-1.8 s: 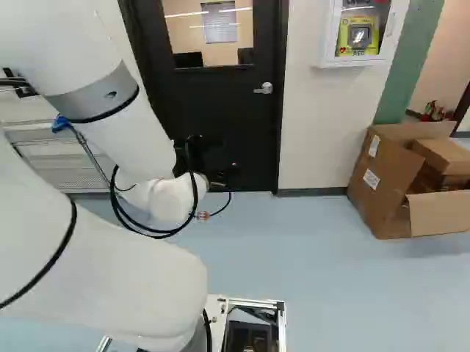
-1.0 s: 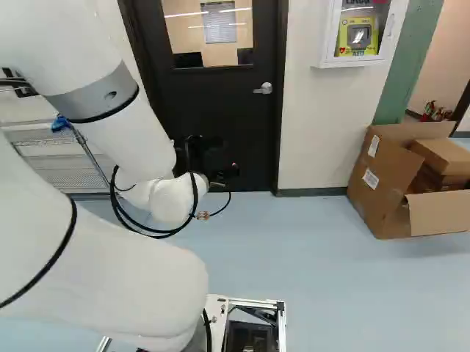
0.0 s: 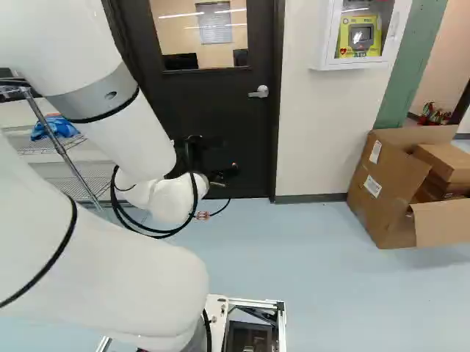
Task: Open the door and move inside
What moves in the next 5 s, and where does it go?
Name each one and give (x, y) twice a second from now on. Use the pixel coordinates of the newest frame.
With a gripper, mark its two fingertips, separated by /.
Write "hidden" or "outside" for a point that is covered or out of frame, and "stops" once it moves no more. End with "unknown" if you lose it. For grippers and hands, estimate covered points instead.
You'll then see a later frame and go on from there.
black door with window and lever handle: (206, 92) (205, 95) (209, 98) (213, 100) (213, 103) (211, 105) (209, 107) (206, 110) stops
black robot gripper: (232, 166)/(238, 167) (232, 166)/(238, 167) (232, 166)/(238, 167) (232, 166)/(238, 167) (232, 166)/(238, 167) (232, 166)/(238, 167) (232, 166)/(238, 167) (232, 166)/(238, 167) (233, 163)/(239, 165) (237, 153)/(243, 155) (241, 141)/(247, 143)

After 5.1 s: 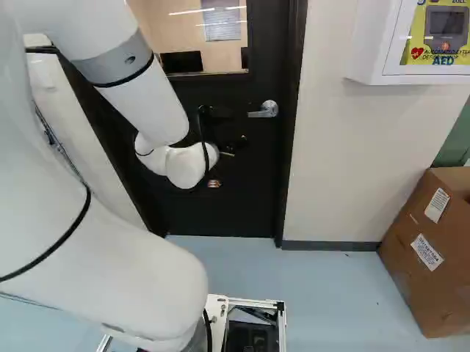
black robot gripper: (242, 139)/(248, 140) (245, 127)/(250, 128) (246, 117)/(252, 119) (250, 112)/(255, 114) (253, 107)/(259, 109) (255, 109)/(260, 111) (256, 116)/(261, 118) (257, 124)/(262, 126) (257, 130)/(263, 131) (261, 132)/(266, 134) (266, 133)/(270, 136)

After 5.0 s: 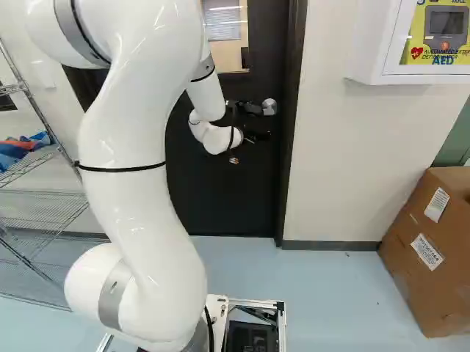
black door with window and lever handle: (205, 109) (204, 109) (203, 108) (202, 107) (201, 107) (201, 107) (201, 107) (201, 107) (197, 106) (193, 105) (189, 103)
black robot gripper: (266, 133)/(270, 136) (264, 130)/(268, 133) (261, 128)/(265, 130) (258, 126)/(262, 128) (251, 126)/(256, 128) (243, 126)/(248, 128) (233, 124)/(238, 126) (224, 122)/(229, 124) (219, 121)/(224, 122) stops

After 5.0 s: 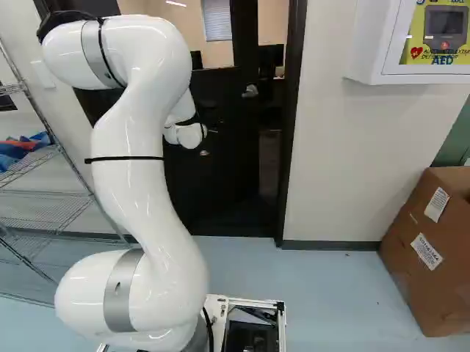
black door with window and lever handle: (189, 103) (189, 103) (189, 103) (189, 103) (189, 103) (189, 103) (189, 104) (188, 106) (187, 108) (186, 110) (185, 114)
black robot gripper: (220, 122)/(225, 124) (221, 126)/(226, 127) (222, 129)/(227, 131) (224, 133)/(229, 134) (227, 136)/(232, 138) (231, 139)/(236, 141) stops

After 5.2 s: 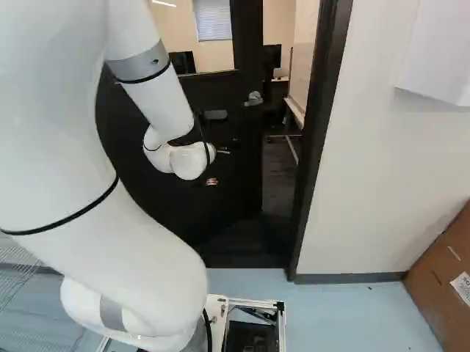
black door with window and lever handle: (184, 115) (184, 117) (187, 119) (191, 120) (193, 121) (193, 121) (193, 122) (193, 122) (191, 121) (184, 120) (177, 118)
black robot gripper: (234, 141)/(239, 142) (234, 141)/(239, 142) (234, 141)/(239, 142) (234, 141)/(239, 142) (234, 141)/(239, 142) (234, 140)/(239, 142) (234, 140)/(239, 141) (235, 139)/(240, 140) (234, 138)/(239, 139) (229, 136)/(234, 137) (223, 134)/(228, 135)

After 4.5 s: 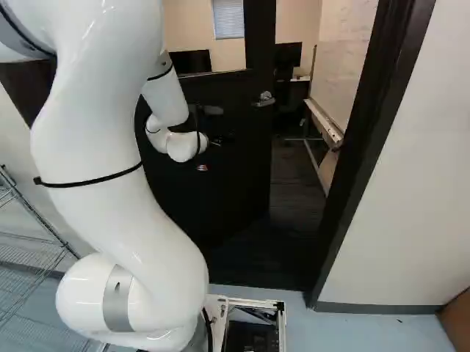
black door with window and lever handle: (184, 120) (177, 118) (170, 117) (164, 116) (157, 115) (150, 114) (143, 113) (137, 112) (133, 112) (128, 111) (123, 111)
black robot gripper: (229, 136)/(234, 137) (223, 134)/(228, 135) (217, 132)/(222, 133) (211, 130)/(216, 131) (204, 128)/(209, 130) (198, 127)/(203, 129) (192, 126)/(197, 128) (187, 125)/(192, 127) (184, 125)/(189, 127) (180, 125)/(185, 127) (175, 125)/(181, 127)

